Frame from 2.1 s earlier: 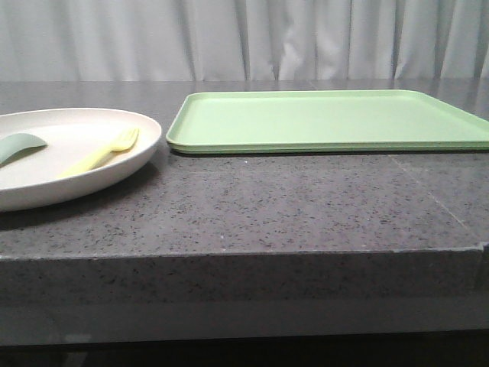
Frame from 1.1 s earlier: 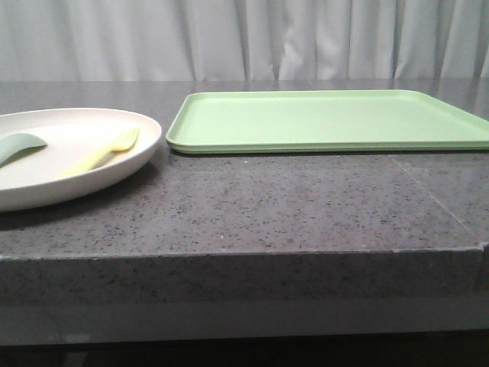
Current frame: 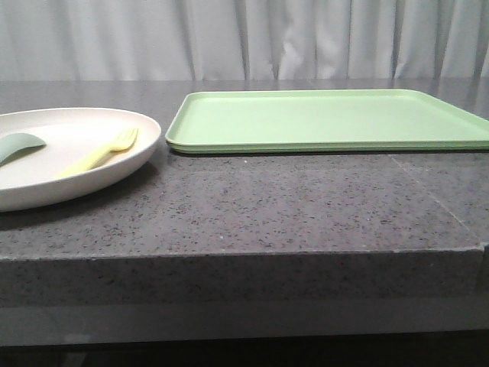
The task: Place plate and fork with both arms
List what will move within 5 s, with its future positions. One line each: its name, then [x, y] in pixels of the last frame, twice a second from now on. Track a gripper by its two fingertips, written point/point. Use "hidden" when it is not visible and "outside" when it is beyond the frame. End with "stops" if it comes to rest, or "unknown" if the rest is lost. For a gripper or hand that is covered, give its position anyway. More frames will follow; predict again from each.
cream round plate: [58, 158] [58, 158] [58, 158] [58, 158] [58, 158] [59, 157] [59, 157] [47, 154] [53, 119] [110, 73] [241, 79]
yellow plastic fork: [99, 154] [99, 154] [99, 154] [99, 154] [99, 154] [99, 154] [99, 154] [84, 154] [97, 124] [157, 81] [283, 86]
grey-green spoon: [9, 151] [9, 151] [9, 151] [9, 151] [9, 151] [10, 151] [12, 150] [5, 143] [10, 111] [65, 69] [199, 78]
robot's left gripper: outside outside outside outside outside outside outside outside outside outside [163, 63]/[165, 62]

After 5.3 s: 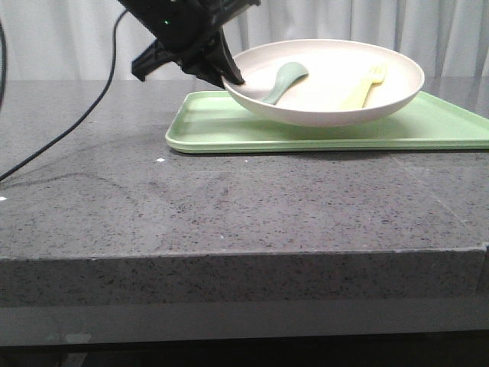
cream round plate: [324, 83] [323, 91] [321, 100] [320, 109] stops
yellow plastic fork: [362, 89] [361, 96] [359, 103] [358, 110] [358, 110] [358, 110] [358, 110] [358, 110] [358, 110] [357, 110] [354, 108]
grey-green spoon: [283, 84] [284, 92] [285, 100] [287, 108] stops
robot's left gripper: [237, 88]/[239, 87] [245, 105]/[247, 103] [245, 108]/[247, 107] [241, 111]/[253, 103] [194, 30]/[229, 16] outside outside outside outside stops
robot's right gripper: outside outside outside outside outside outside outside outside outside [382, 42]/[433, 50] [351, 107]/[397, 114]

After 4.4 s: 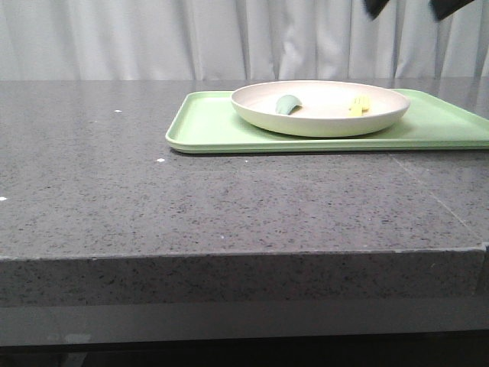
yellow plastic fork: [358, 110] [355, 108] [352, 107] [350, 105] [359, 89] [402, 48] [443, 83] [437, 115] [437, 120] stops
robot's right gripper: [415, 11]/[469, 20] [351, 101]/[398, 109] [349, 122]/[394, 129] [368, 127]/[376, 128] [368, 121]/[376, 122] [429, 57]/[438, 58] [465, 106]/[474, 107] [460, 130]/[469, 130] [457, 119]/[482, 120] outside outside

